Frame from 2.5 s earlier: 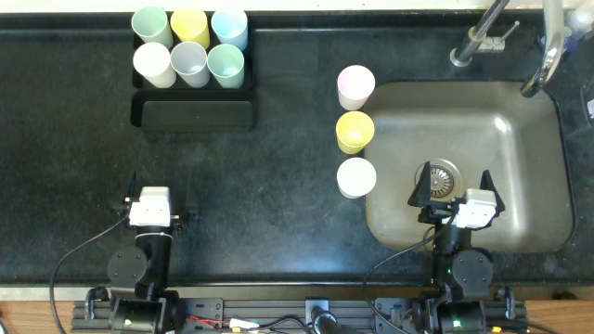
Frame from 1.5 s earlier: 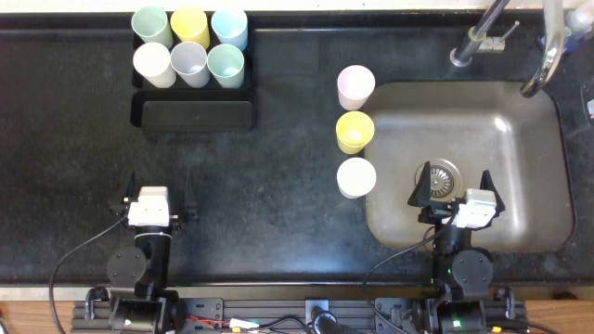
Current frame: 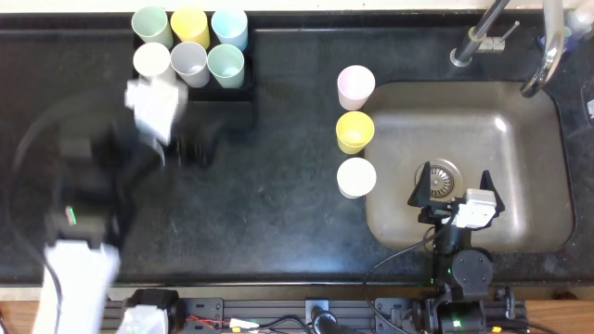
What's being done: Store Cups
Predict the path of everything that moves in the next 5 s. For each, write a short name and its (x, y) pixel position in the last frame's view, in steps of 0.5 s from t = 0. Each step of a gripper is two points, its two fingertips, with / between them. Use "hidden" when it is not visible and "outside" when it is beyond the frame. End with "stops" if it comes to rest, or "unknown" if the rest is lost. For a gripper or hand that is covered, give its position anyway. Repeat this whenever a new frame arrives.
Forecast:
pink cup: (355, 87) (355, 87) (355, 87) (355, 87) (352, 86) (348, 66) (204, 45) (136, 109) (141, 103) (147, 98) (145, 98)
left gripper: (165, 116)/(219, 128) (280, 90)/(329, 83) (315, 94)/(352, 81) (320, 99)/(351, 86) (328, 96)/(345, 89) (331, 76)/(340, 72) (178, 58)/(187, 53) (116, 122)/(123, 117) (124, 117)/(131, 111) (131, 111)/(139, 105) (132, 110)/(139, 105)

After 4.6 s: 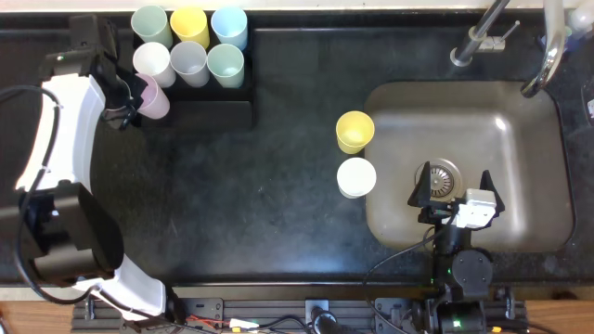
yellow cup: (355, 133) (355, 133) (355, 133) (355, 133) (354, 133) (350, 132) (347, 131) (285, 114) (187, 86) (176, 88) (181, 96)
left gripper: (133, 109)/(140, 104) (132, 110)/(139, 105) (133, 117)/(146, 105) (139, 136)/(173, 99) (220, 126)/(260, 98) (262, 132)/(290, 113) (303, 138)/(319, 128) (269, 125)/(277, 121) (171, 99)/(179, 94) (161, 100)/(168, 94) (166, 106)/(175, 98)

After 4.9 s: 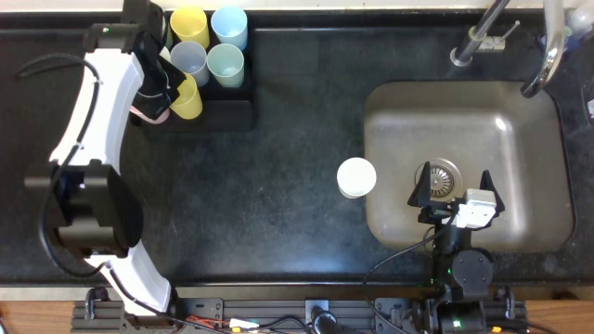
left gripper: (167, 104)/(175, 98) (162, 113)/(178, 98) (152, 123)/(179, 106) (134, 134)/(176, 124) (115, 145)/(174, 142) (128, 157)/(187, 159) (142, 170)/(197, 172) stops
right gripper: (428, 161)/(486, 170) (428, 161)/(486, 170) (428, 161)/(486, 170) (428, 161)/(486, 170) (428, 161)/(486, 170) (428, 161)/(486, 170) (428, 161)/(486, 170) (428, 161)/(486, 170) (428, 161)/(487, 170) (427, 159)/(486, 166) (406, 158)/(461, 154)

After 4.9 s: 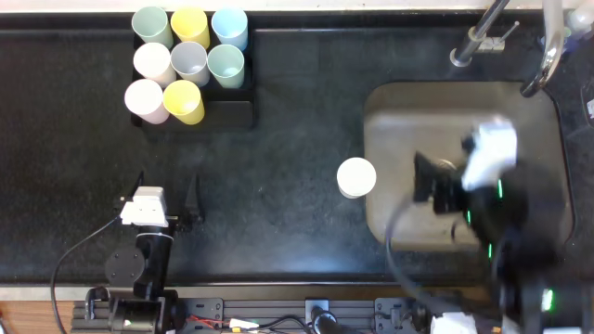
white cup: (356, 178) (356, 178) (356, 178) (357, 178) (357, 177) (316, 111) (246, 66) (222, 77) (229, 93) (233, 101) (235, 104)
right gripper: (418, 153)/(475, 153) (360, 176)/(405, 160) (363, 173)/(399, 156) (363, 172)/(389, 157) (365, 168)/(378, 161) (331, 109)/(339, 105) (262, 68)/(269, 64) (230, 75)/(238, 70) (232, 89)/(240, 84) (235, 96)/(243, 90) (236, 100)/(244, 93)

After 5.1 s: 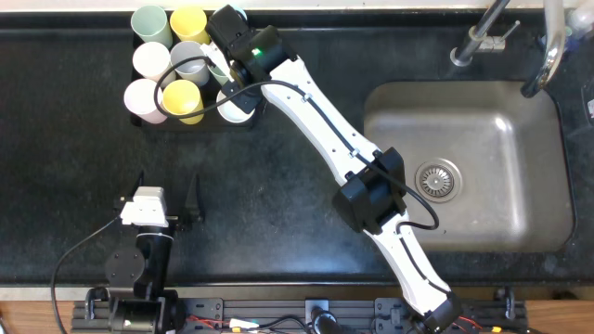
right gripper: (237, 100)/(244, 94) (238, 104)/(245, 96) (229, 103)/(256, 87) (249, 80)/(291, 61) (399, 52)/(450, 44) (410, 93)/(466, 91) (409, 135)/(470, 133) (405, 155)/(464, 151) (412, 163)/(471, 163) stops

